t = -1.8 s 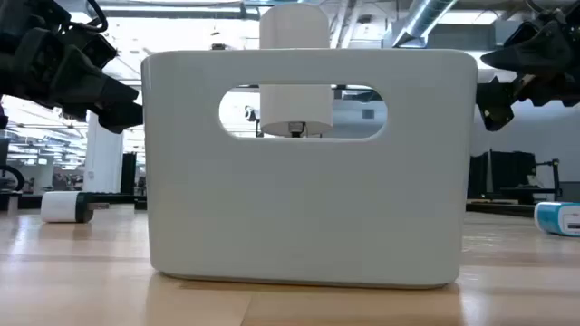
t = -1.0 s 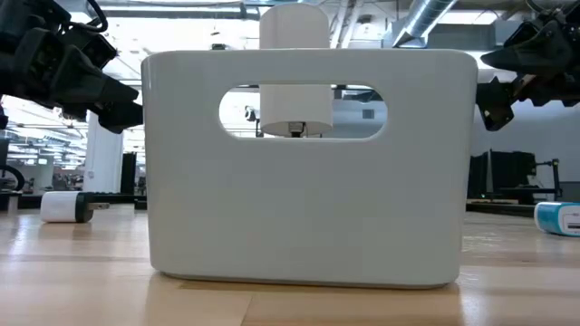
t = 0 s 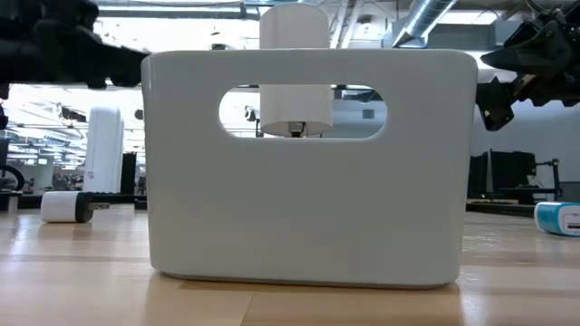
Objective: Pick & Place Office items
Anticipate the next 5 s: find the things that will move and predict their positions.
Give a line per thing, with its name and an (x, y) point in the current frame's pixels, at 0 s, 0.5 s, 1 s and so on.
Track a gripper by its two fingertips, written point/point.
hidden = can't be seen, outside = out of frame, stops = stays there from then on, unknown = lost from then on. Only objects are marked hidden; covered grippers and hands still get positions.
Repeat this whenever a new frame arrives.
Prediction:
left gripper: (156, 57)/(172, 72) (152, 25)/(173, 59) (149, 0)/(173, 41) (144, 0)/(170, 12) (140, 0)/(171, 5) (136, 0)/(172, 0) outside outside outside outside outside
right gripper: (480, 58)/(450, 89) (474, 48)/(450, 82) (469, 32)/(451, 68) (471, 0)/(454, 34) outside outside outside (385, 77)/(376, 91) (391, 95)/(378, 106) (400, 125)/(381, 132) (409, 155)/(384, 157)

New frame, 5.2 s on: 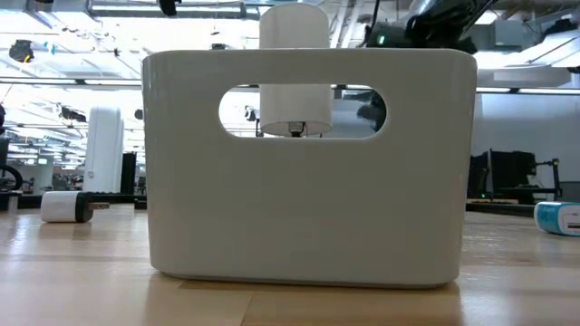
red box-shaped item: hidden hidden hidden hidden hidden hidden hidden hidden hidden (280, 29) (284, 73)
right gripper: (412, 168)/(385, 168) (416, 186)/(389, 185) (420, 205)/(393, 201) (419, 213)/(396, 208) (422, 200)/(406, 197) (449, 149)/(435, 149) outside outside outside (295, 10)/(311, 34) (300, 62)/(305, 80)

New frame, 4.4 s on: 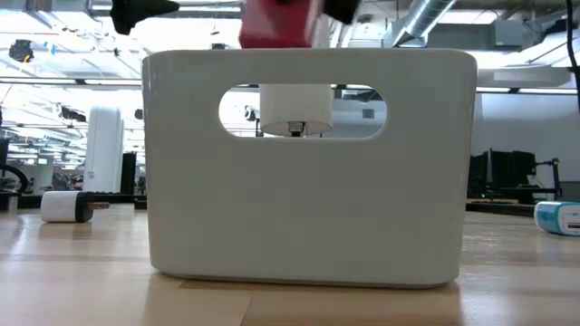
red box-shaped item: (279, 20) (283, 64) (288, 108) (292, 152) hidden hidden hidden hidden hidden hidden hidden
right gripper: (295, 0)/(313, 25) (299, 52)/(307, 71) (304, 104)/(301, 116) (308, 156)/(295, 161) (321, 205)/(308, 204) (317, 222)/(306, 216) (314, 207)/(301, 194) (304, 138)/(292, 129) outside outside outside

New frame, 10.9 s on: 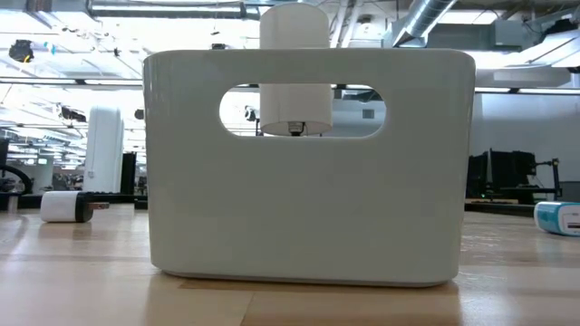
white plastic bin with handle slots: (308, 167) (308, 167) (308, 167) (308, 167) (308, 167) (308, 167) (308, 167) (302, 166) (279, 166) stops

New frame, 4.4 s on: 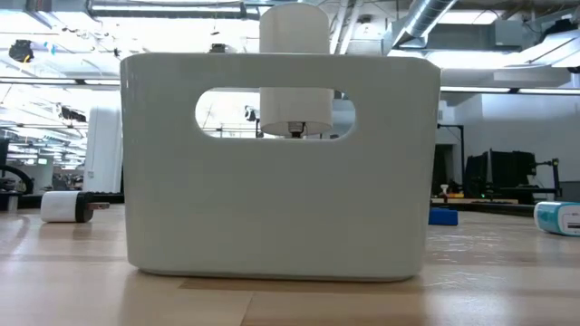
white and black wall charger: (70, 206) (70, 206) (70, 206) (70, 206) (80, 206) (106, 207) (120, 207) (123, 207) (125, 206) hidden (239, 38)
left gripper: outside outside (50, 119)/(57, 113) (69, 172)/(78, 164) (70, 210)/(80, 200) (90, 203)/(105, 172) (106, 199)/(124, 161) (112, 210)/(128, 187) (117, 220)/(132, 213) (148, 90)/(163, 92) (242, 44)/(232, 62)

